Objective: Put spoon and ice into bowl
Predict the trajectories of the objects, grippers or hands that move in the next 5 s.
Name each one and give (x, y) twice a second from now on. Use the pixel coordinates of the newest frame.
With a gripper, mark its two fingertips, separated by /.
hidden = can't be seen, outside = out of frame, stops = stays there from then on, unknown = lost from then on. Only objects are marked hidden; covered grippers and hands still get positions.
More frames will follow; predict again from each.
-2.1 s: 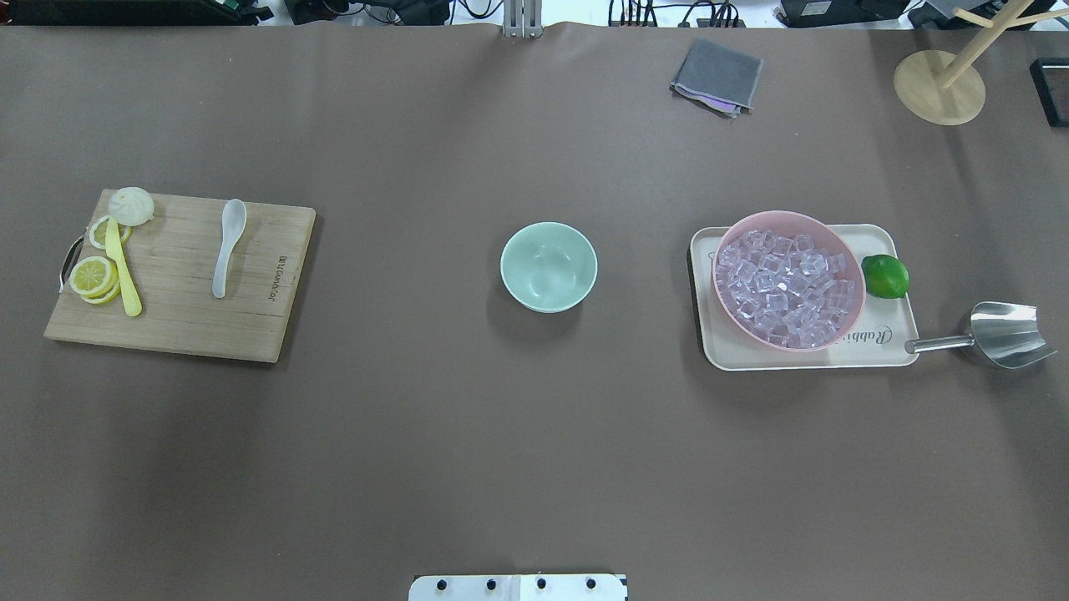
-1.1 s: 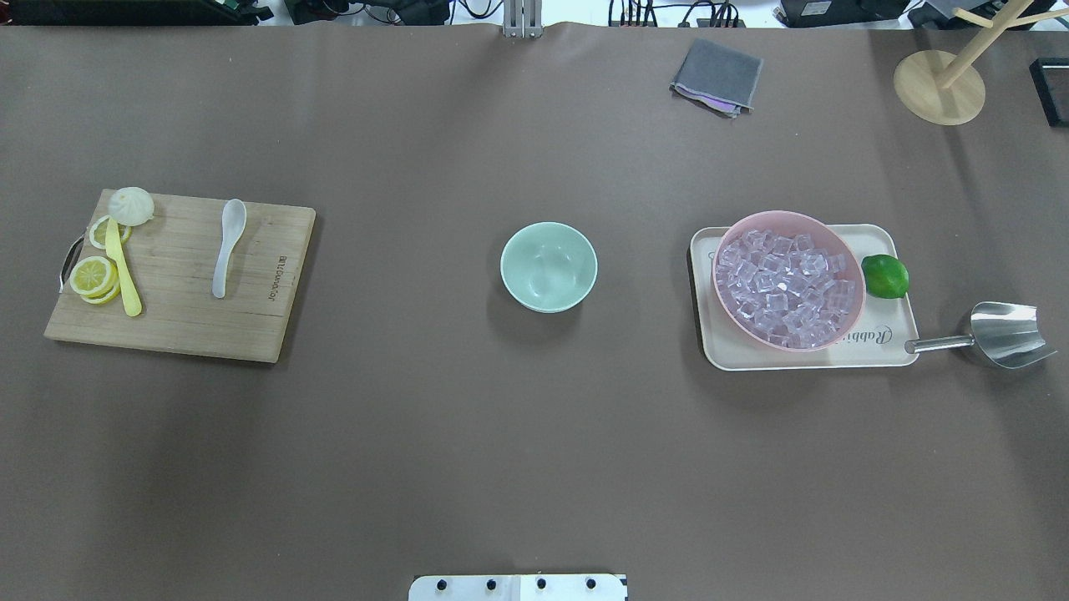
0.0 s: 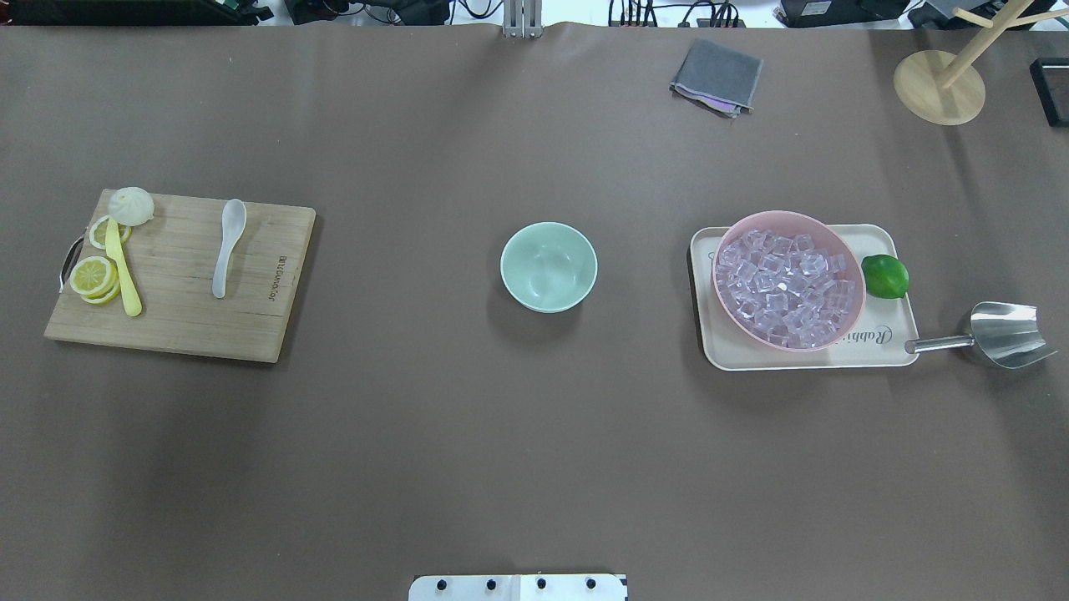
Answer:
white spoon: (229, 245) (229, 245) (229, 245) (229, 245) (229, 245) (229, 245) (229, 245) (229, 245) (229, 246) (227, 241) (218, 206)
robot's left gripper: outside outside outside outside/(7, 128) (105, 153)/(168, 148) (178, 199)/(239, 194) (203, 238)/(261, 236) (214, 253)/(250, 253) (211, 256)/(243, 257) (224, 257)/(235, 258) (215, 222)/(226, 222)
robot's right gripper: outside outside outside outside outside (1067, 199)/outside (965, 181)/(1029, 195) (908, 169)/(972, 185) (886, 172)/(951, 187) (879, 173)/(943, 188) (845, 203)/(910, 214)

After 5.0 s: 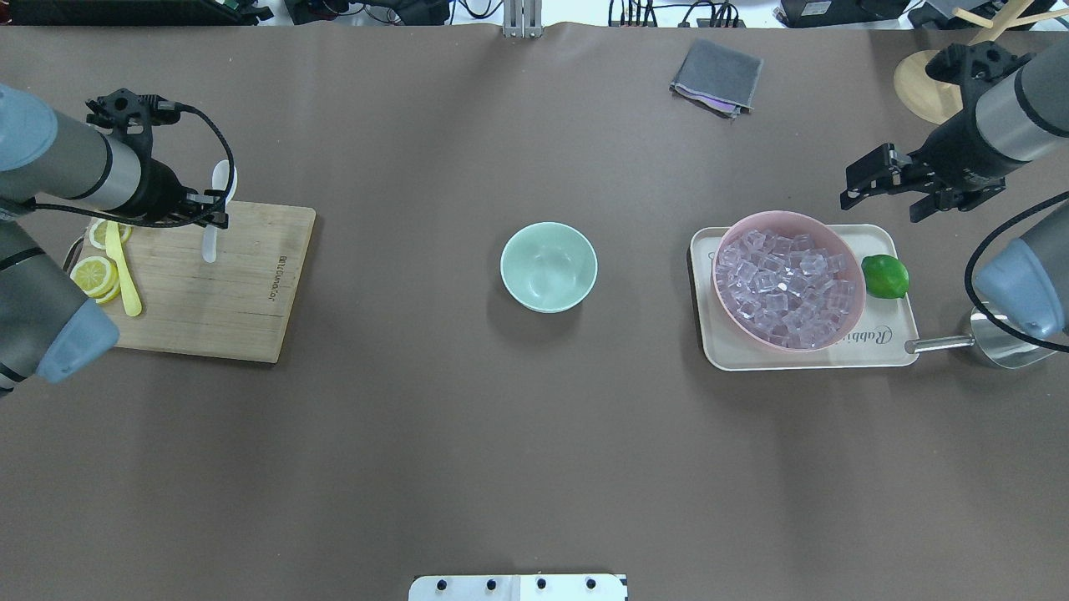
white spoon: (217, 207) (229, 193) (241, 185) (262, 175) (279, 175) (293, 179) (307, 184) (313, 186) (322, 191) (343, 201) (358, 205)
robot's left gripper: (214, 224)/(225, 224) (226, 209)/(236, 208) (234, 202)/(245, 202) (257, 190)/(268, 190) (275, 191)/(286, 191) (303, 199)/(314, 199) (309, 199)/(319, 198) (310, 200)/(321, 200) (319, 205)/(330, 204) (340, 215)/(350, 215) (353, 219)/(364, 219)
robot's right gripper: (847, 202)/(911, 213) (798, 220)/(862, 225) (781, 225)/(843, 228) (768, 232)/(830, 234) (754, 244)/(815, 246) (752, 243)/(814, 244) (755, 240)/(816, 241) (767, 240)/(827, 242) (777, 246)/(835, 247) (782, 250)/(836, 252) (788, 252)/(828, 253)

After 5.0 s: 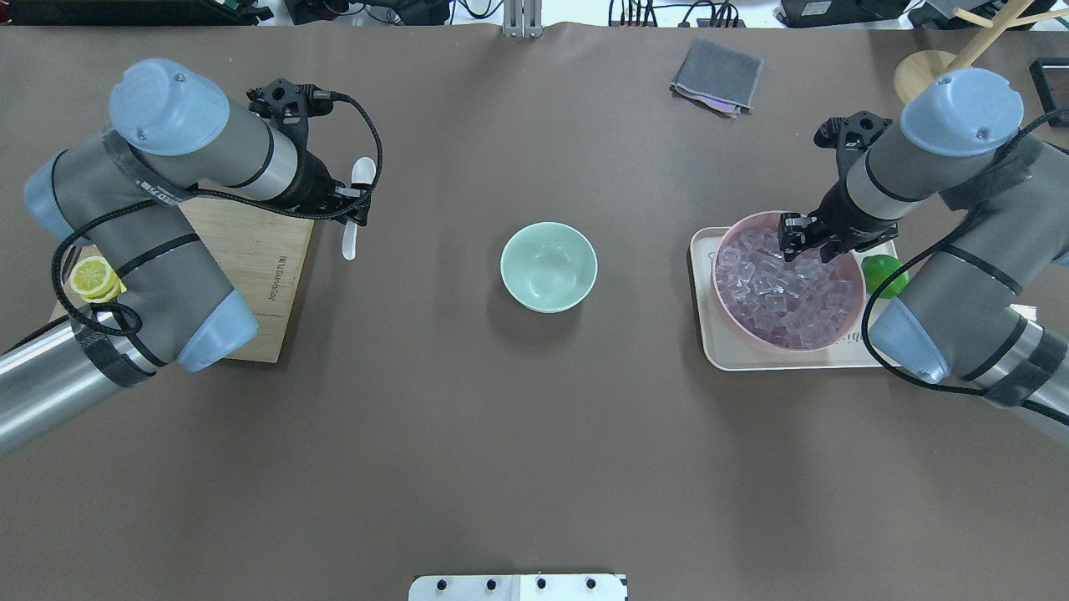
white spoon: (357, 205) (362, 207) (362, 207) (363, 207) (364, 206) (372, 203) (381, 201) (410, 213) (486, 261) (532, 282) (540, 285)
clear ice cube: (793, 274) (793, 274) (793, 274) (793, 274) (793, 274) (797, 274) (802, 269) (810, 254) (799, 236) (769, 224) (725, 220)
robot's left gripper: (353, 219)/(363, 219) (358, 220)/(368, 220) (358, 221)/(368, 221) (358, 221)/(368, 221) (359, 220)/(369, 220) (366, 216)/(376, 216) (376, 215)/(386, 215) (400, 222)/(411, 222) (480, 286)/(491, 285) (533, 296)/(544, 296) (510, 274)/(547, 273)
robot's right gripper: (787, 252)/(829, 253) (797, 253)/(821, 253) (806, 264)/(837, 265) (796, 275)/(829, 275) (793, 277)/(826, 276) (798, 276)/(825, 276) (804, 272)/(825, 271) (807, 254)/(828, 254) (794, 237)/(816, 238) (770, 221)/(792, 222) (737, 221)/(759, 222)

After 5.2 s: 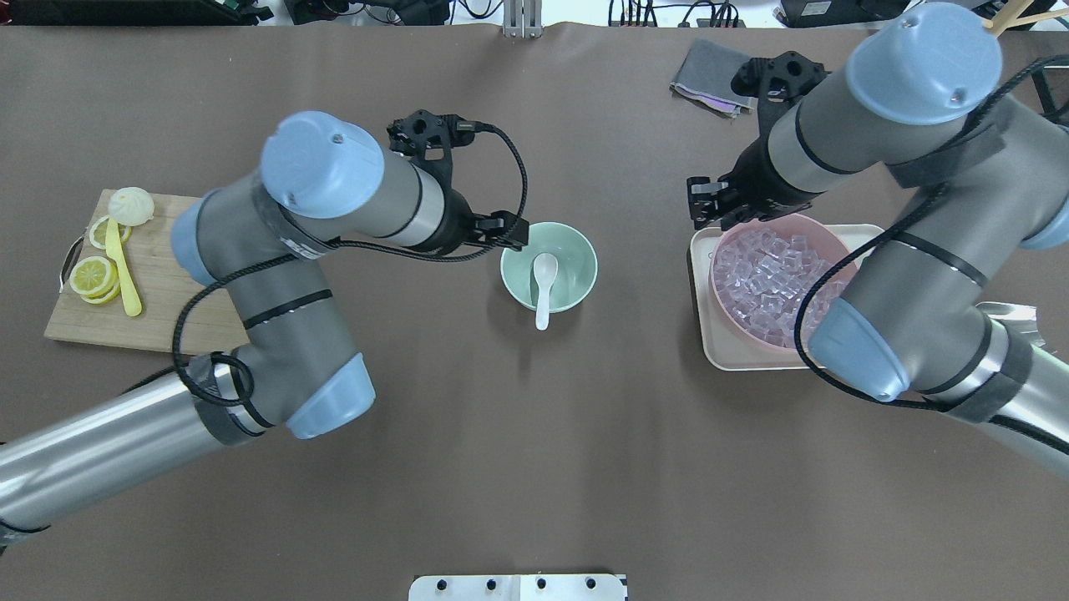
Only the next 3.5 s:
clear ice cube: (703, 219) (633, 238) (563, 258) (551, 266) (554, 272) stops
robot's left gripper: (461, 246)/(518, 245) (373, 181)/(435, 184) (344, 158)/(405, 164) (323, 154)/(384, 161) (231, 122)/(295, 126) (35, 104)/(104, 114) outside outside
robot's right gripper: (700, 221)/(722, 221) (608, 234)/(628, 233) (565, 256)/(585, 257) (538, 245)/(594, 249) (655, 214)/(729, 214) (866, 223)/(943, 205) (1048, 237)/outside outside

